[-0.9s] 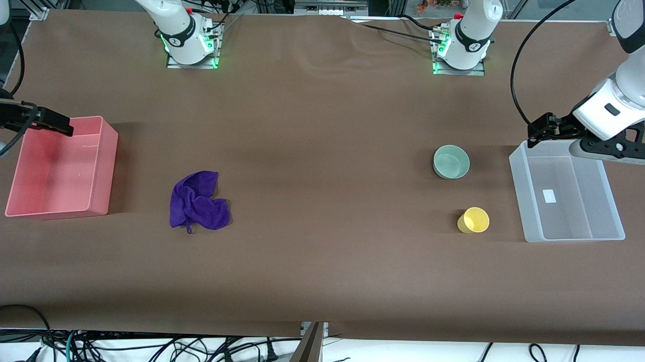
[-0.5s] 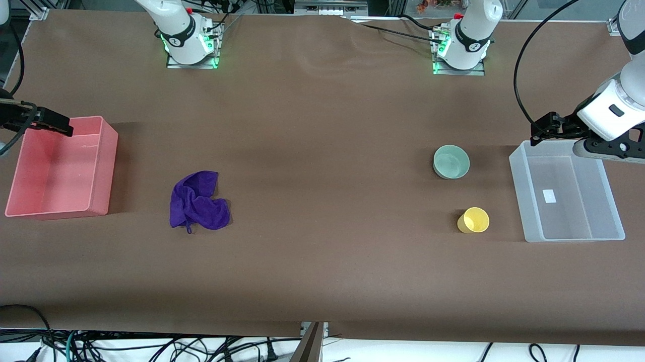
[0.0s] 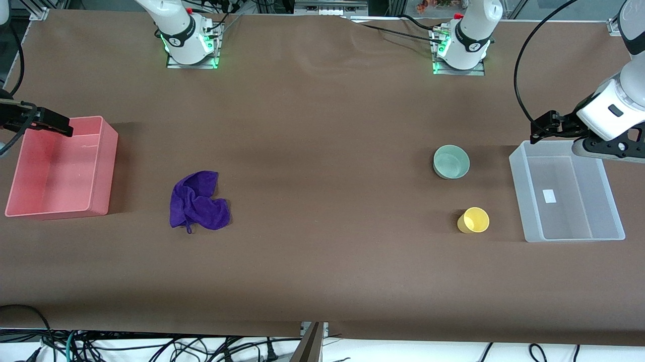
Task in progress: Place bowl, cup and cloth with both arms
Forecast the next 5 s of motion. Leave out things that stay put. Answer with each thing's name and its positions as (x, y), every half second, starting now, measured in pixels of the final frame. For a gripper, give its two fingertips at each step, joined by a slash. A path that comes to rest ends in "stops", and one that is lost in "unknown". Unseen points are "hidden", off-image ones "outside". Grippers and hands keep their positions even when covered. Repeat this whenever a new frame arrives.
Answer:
purple cloth: (199, 202) (199, 202) (199, 202) (199, 202) (191, 204) (143, 194) (42, 146) (54, 141) (71, 151) stops
green bowl: (451, 162) (451, 162) (451, 162) (453, 161) (462, 160) (498, 165) (571, 177) (564, 187) (557, 193) stops
robot's left gripper: (532, 140)/(572, 145) (505, 138)/(540, 143) (478, 155)/(505, 168) (463, 164)/(477, 174) (467, 171)/(468, 172) (514, 176)/(515, 177) (594, 187)/(595, 187) (572, 201)/(579, 206) (573, 199)/(602, 217) (500, 203)/(529, 215) (476, 218)/(499, 226)
robot's right gripper: (26, 130)/(69, 132) (45, 152)/(86, 153) (123, 196)/(155, 194) (169, 210)/(195, 206) (181, 211)/(195, 208) (126, 199)/(128, 198) (12, 147)/(15, 146) (43, 145)/(45, 144) (27, 154)/(45, 146) (36, 158)/(72, 147) (10, 168)/(55, 156)

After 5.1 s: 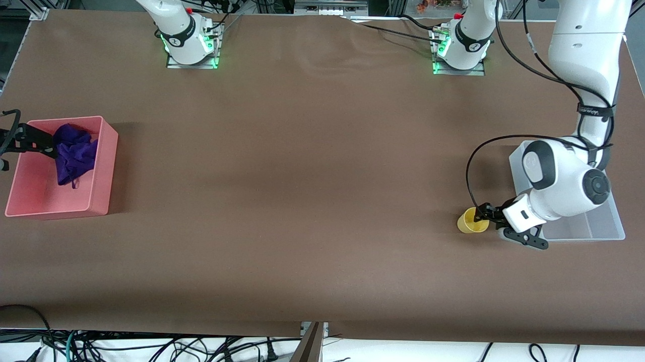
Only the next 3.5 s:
yellow cup: (474, 220) (472, 220) (494, 206) (572, 181) (568, 185) (565, 188) stops
robot's left gripper: (475, 219)/(496, 226) (479, 224)/(481, 224) (501, 212)/(502, 213) (583, 190)/(584, 190) (590, 196)/(591, 196) (574, 195)/(581, 199) (554, 179)/(583, 190) (524, 150)/(560, 152)
robot's right gripper: (9, 165)/(54, 154) (38, 138)/(82, 135) (45, 133)/(88, 131) stops

